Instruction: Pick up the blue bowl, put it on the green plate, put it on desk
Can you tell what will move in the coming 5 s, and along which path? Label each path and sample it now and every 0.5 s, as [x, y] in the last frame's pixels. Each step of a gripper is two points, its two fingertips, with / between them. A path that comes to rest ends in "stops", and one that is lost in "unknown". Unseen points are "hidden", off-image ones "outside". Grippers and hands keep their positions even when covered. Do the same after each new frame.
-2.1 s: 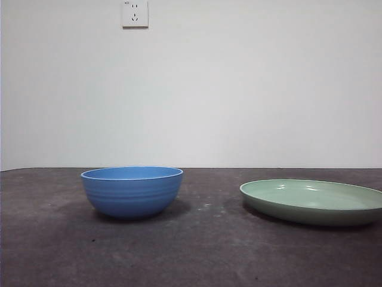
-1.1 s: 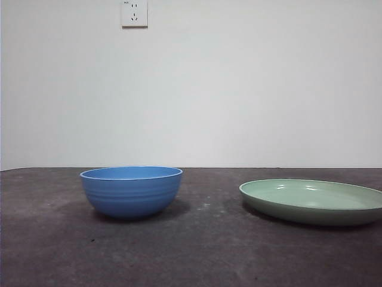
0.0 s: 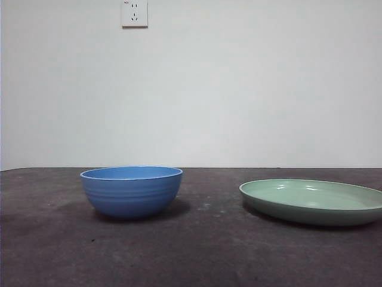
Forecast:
blue bowl: [132, 193] [132, 193] [132, 193] [132, 193] [132, 193] [132, 193] [132, 193] [132, 193] [130, 193] [128, 191] [143, 164]
left gripper: outside outside [3, 19]/[6, 16] [8, 22]/[22, 7] [13, 75]/[56, 30] [46, 115]/[92, 91] [66, 160]/[112, 150] [68, 183]/[109, 177] [75, 186]/[98, 181] [87, 180]/[93, 178] [101, 153]/[107, 151]
right gripper: outside outside [377, 19]/[381, 21] [371, 12]/[377, 15] stops

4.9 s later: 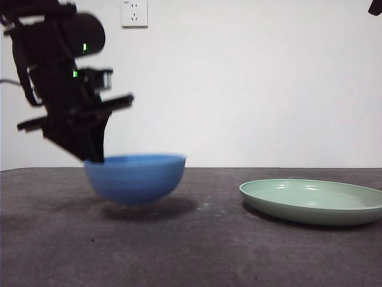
blue bowl: [135, 179] [175, 105] [232, 89] [286, 126] [300, 182] [304, 187] stops
left gripper: [94, 167]/[100, 166] [129, 99]/[135, 96] [189, 91]/[193, 88] [240, 127]/[246, 123] [255, 178]/[260, 176] [250, 174]/[268, 169] [218, 75]/[249, 62] outside [100, 30]/[119, 0] [103, 20]/[122, 0] [103, 20]/[122, 0]

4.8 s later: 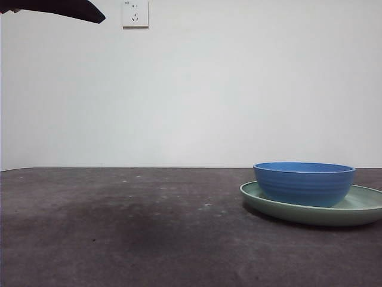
blue bowl: [304, 187] [304, 187] [304, 187] [303, 185] [293, 154] [272, 125] [199, 147] [183, 178] [182, 187] stops
green plate: [314, 202] [314, 202] [314, 202] [313, 200] [304, 169] [283, 141] [211, 164] [194, 194] [193, 202] stops
left gripper: [103, 20]/[122, 0] [103, 20]/[122, 0] [103, 20]/[122, 0] [103, 20]/[122, 0] [100, 23]/[120, 0] [98, 25]/[118, 0] stops
right gripper: outside outside [365, 183]/[381, 195] [371, 197]/[381, 203] [361, 165]/[369, 169] [339, 135]/[346, 138] [270, 154]/[277, 157] [254, 186]/[261, 188] [253, 180]/[276, 191] [280, 87]/[307, 102] [313, 21]/[339, 51]

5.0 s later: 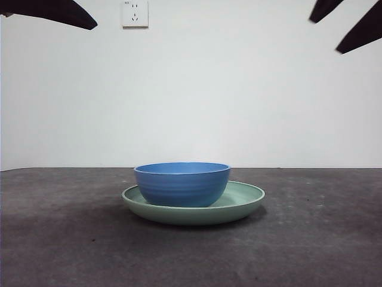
left gripper: [95, 26]/[116, 0] [95, 26]/[116, 0] [98, 18]/[112, 0] [101, 3]/[106, 0] [101, 2]/[106, 0] outside outside outside outside outside outside
right gripper: [312, 21]/[338, 51] [325, 13]/[350, 47] [337, 14]/[355, 39] [343, 24]/[349, 30] stops

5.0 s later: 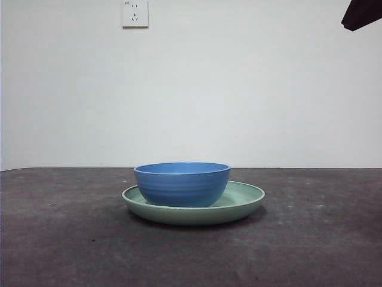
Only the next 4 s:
right gripper: [343, 23]/[349, 30] [352, 11]/[358, 17] [359, 1]/[366, 7] outside outside outside outside outside outside

